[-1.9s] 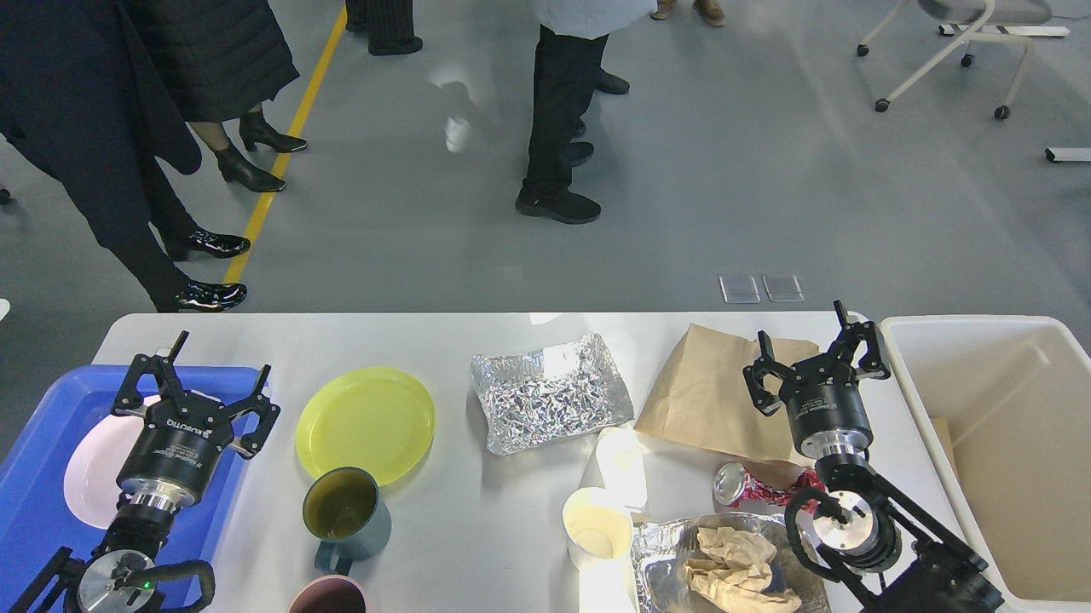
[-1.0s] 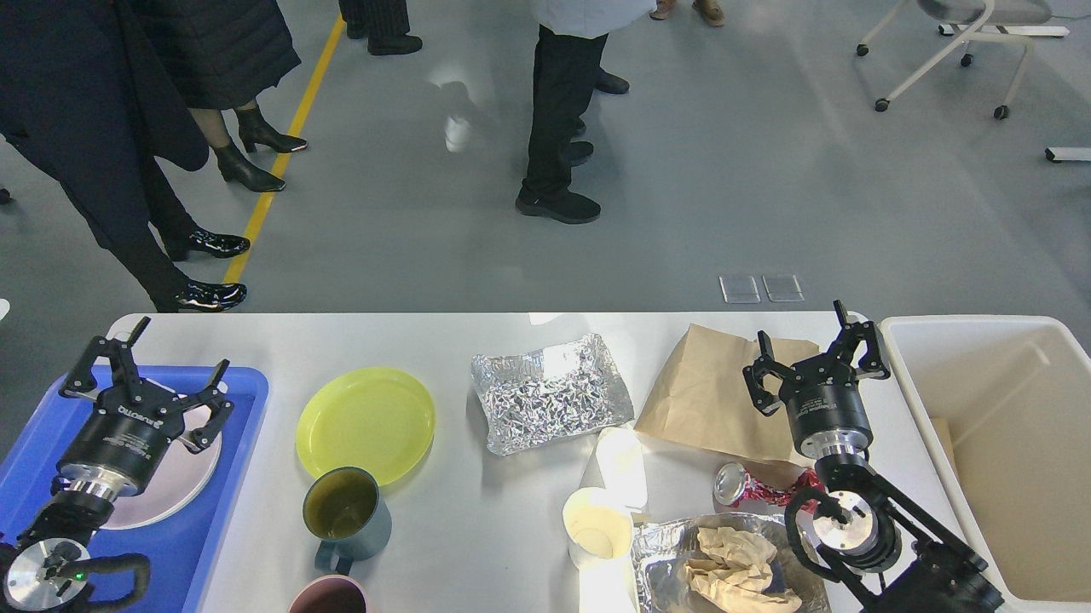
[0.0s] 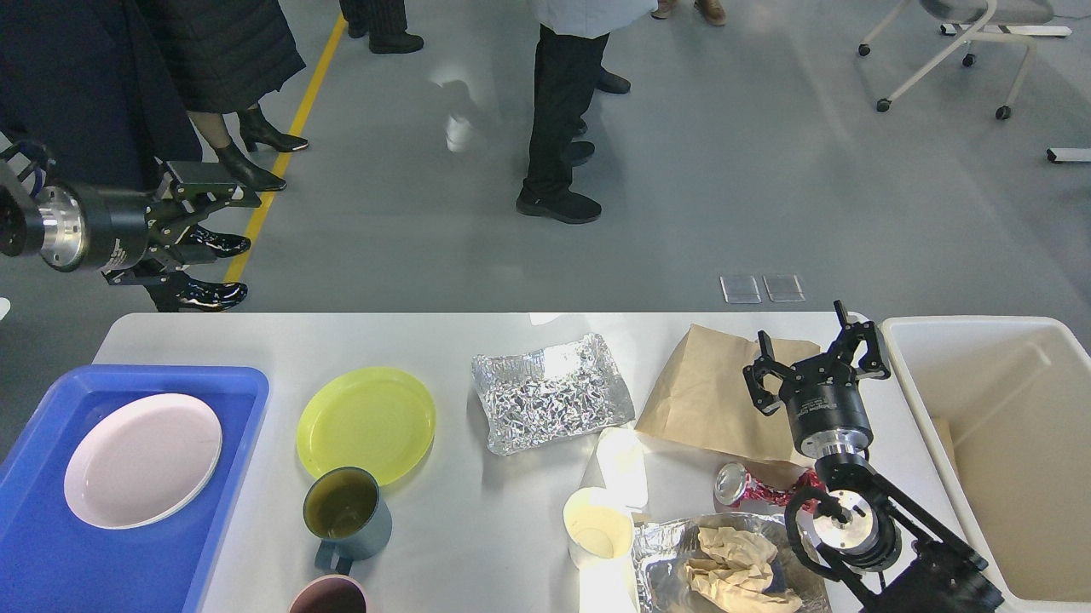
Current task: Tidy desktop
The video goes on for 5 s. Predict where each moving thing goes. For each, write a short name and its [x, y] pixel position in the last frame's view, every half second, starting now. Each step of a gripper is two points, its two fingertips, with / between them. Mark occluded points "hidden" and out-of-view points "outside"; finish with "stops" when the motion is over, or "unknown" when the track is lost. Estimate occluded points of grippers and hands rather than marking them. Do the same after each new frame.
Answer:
teal mug: [346, 518] [346, 518] [346, 518] [346, 518] [346, 518] [346, 518] [346, 518] [346, 519] [346, 521] [346, 523] [326, 487]
robot's left gripper: [247, 197]/[210, 251] [326, 236]/[246, 233] [361, 256]/[271, 241] [348, 338]/[251, 359] [349, 383]/[254, 398] [371, 470]/[290, 476] [355, 502]/[282, 504] [357, 519]/[290, 522] [332, 515]/[314, 516] [313, 526]/[313, 526] [289, 487]/[289, 487]

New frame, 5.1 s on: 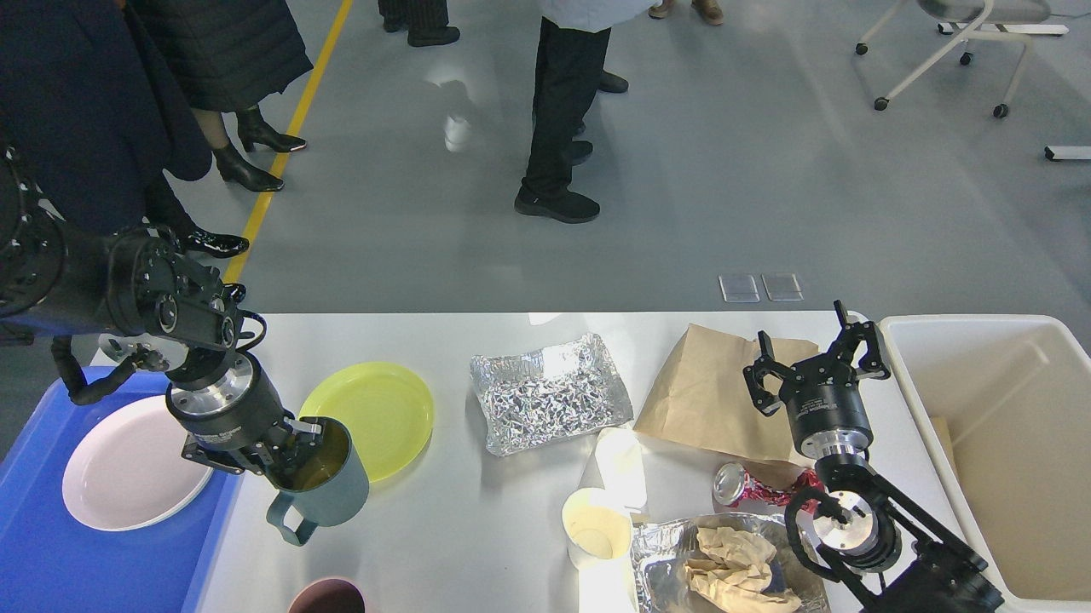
teal mug: [321, 477] [302, 431] [246, 394] [80, 454] [28, 528] [7, 574] [7, 582] [7, 573] [8, 559] [11, 565] [11, 570]
robot's left gripper: [282, 479]/[282, 479] [258, 429]/[257, 429] [208, 396]/[207, 396] [17, 471]/[14, 471] outside outside outside outside outside outside outside

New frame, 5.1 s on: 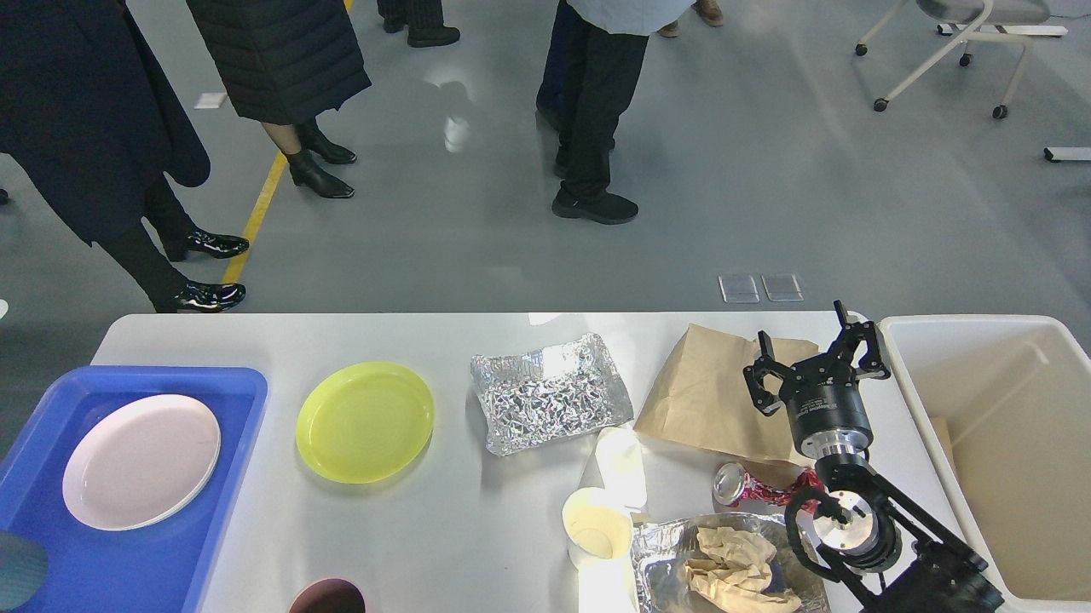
teal mug: [10, 570] [12, 565] [7, 572] [5, 591] stops
robot's left gripper: outside outside outside outside outside outside outside [144, 319]/[38, 339] [294, 332]/[185, 340] [311, 351]/[203, 359] [333, 443]/[245, 432]

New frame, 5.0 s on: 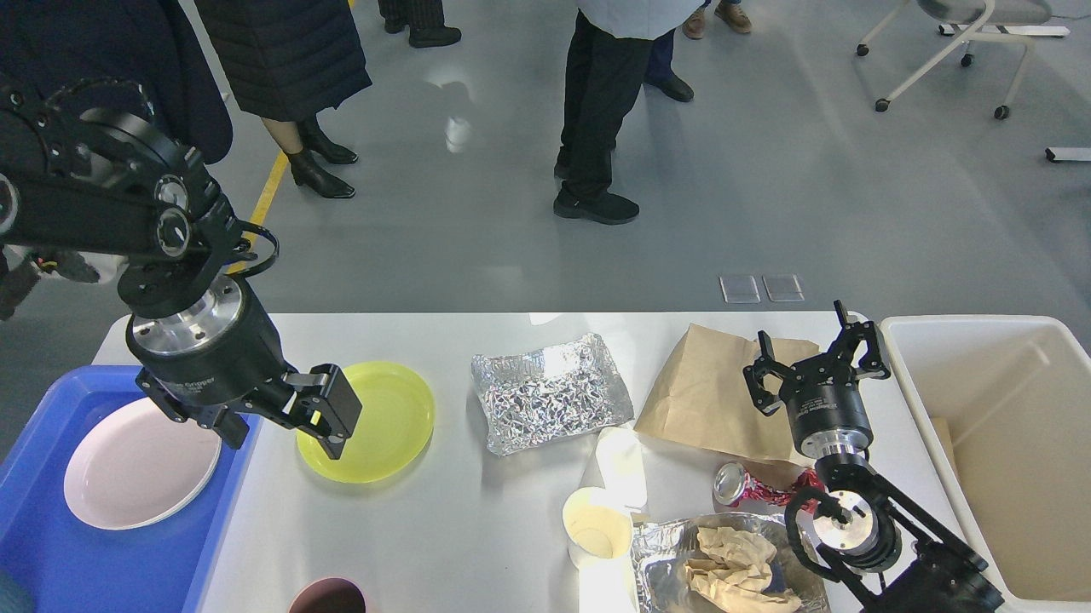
pink mug: [329, 608] [329, 608] [329, 608] [329, 608] [327, 608] [317, 600] [302, 552] [271, 475] [239, 430] [130, 473] [66, 528]
robot's left gripper: [333, 441]/[245, 431] [323, 568]/[257, 537] [333, 611]/[279, 573] outside/[284, 590] [304, 606]/[293, 598] [295, 597]/[295, 597] [271, 526]/[271, 526] [219, 413]/[219, 413] [197, 414]/[197, 414] [61, 458]/[61, 458] [16, 542]/[13, 543]

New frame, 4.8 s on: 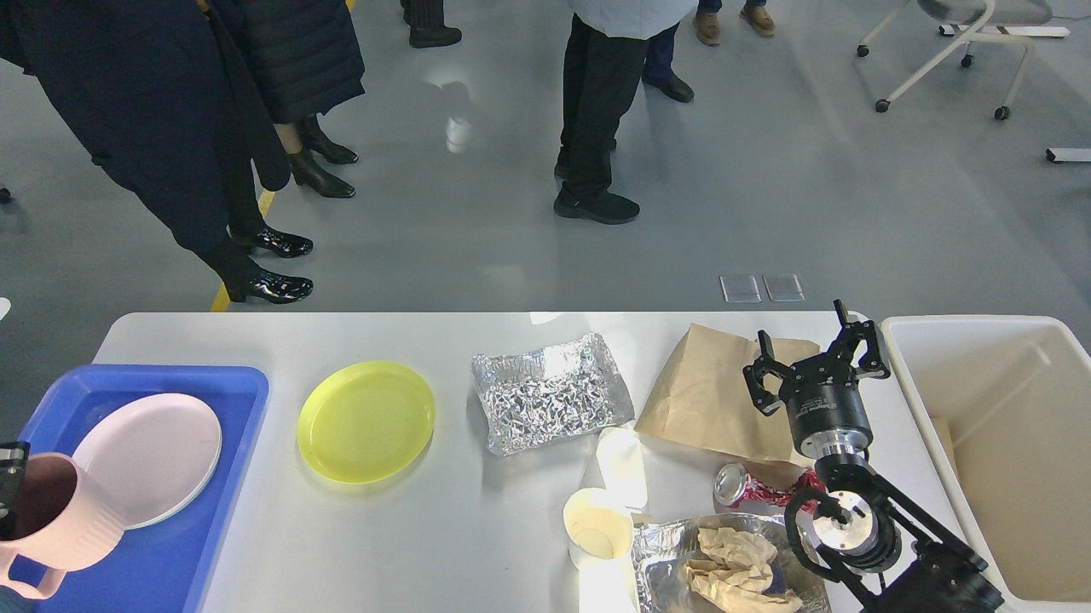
pink mug: [56, 519] [81, 541] [105, 563] [113, 569] stops
robot's left gripper: outside [47, 568]/[44, 569] [66, 581]/[62, 583] [107, 549]/[28, 575] [119, 558]/[38, 586] [66, 483]/outside [173, 321]/[72, 333] [298, 297]/[193, 312] [329, 317]/[227, 332] [359, 348]/[278, 366] [361, 390]/[302, 437]

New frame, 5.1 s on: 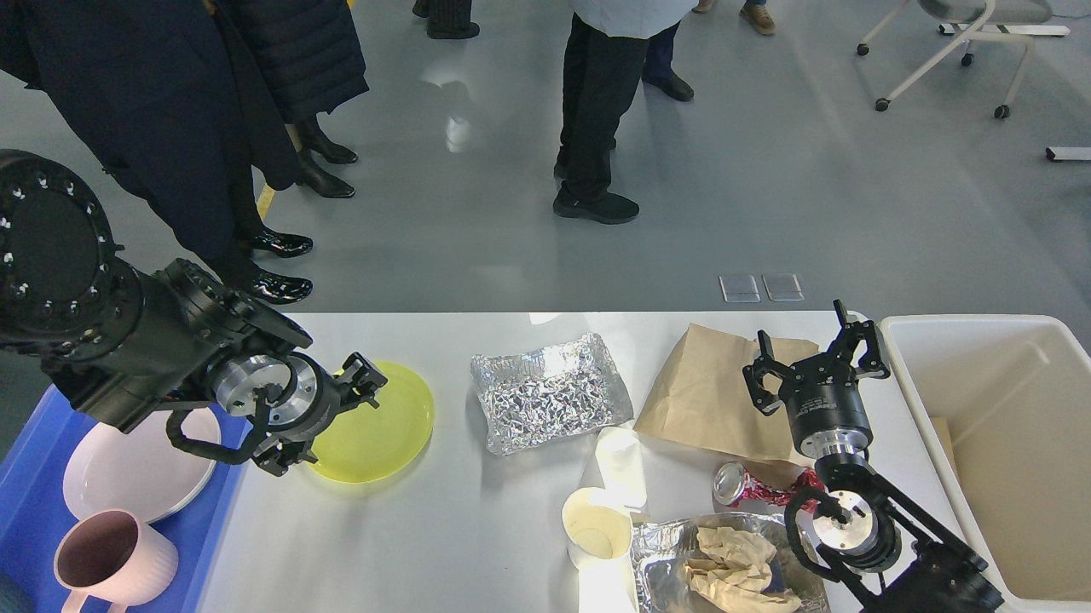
yellow-green plate: [365, 422] [365, 422] [365, 422] [365, 422] [365, 422] [366, 421] [366, 421] [371, 425] [369, 421] [366, 368] [363, 327]
robot's left gripper: [364, 406]/[308, 453] [334, 437]/[287, 491] [333, 438]/[302, 489] [330, 449]/[310, 485] [337, 461]/[324, 486] [343, 469]/[335, 485] [343, 477]/[337, 487] [336, 487]/[336, 487] [331, 483]/[331, 483] [312, 440]/[312, 440] [288, 353]/[288, 353]

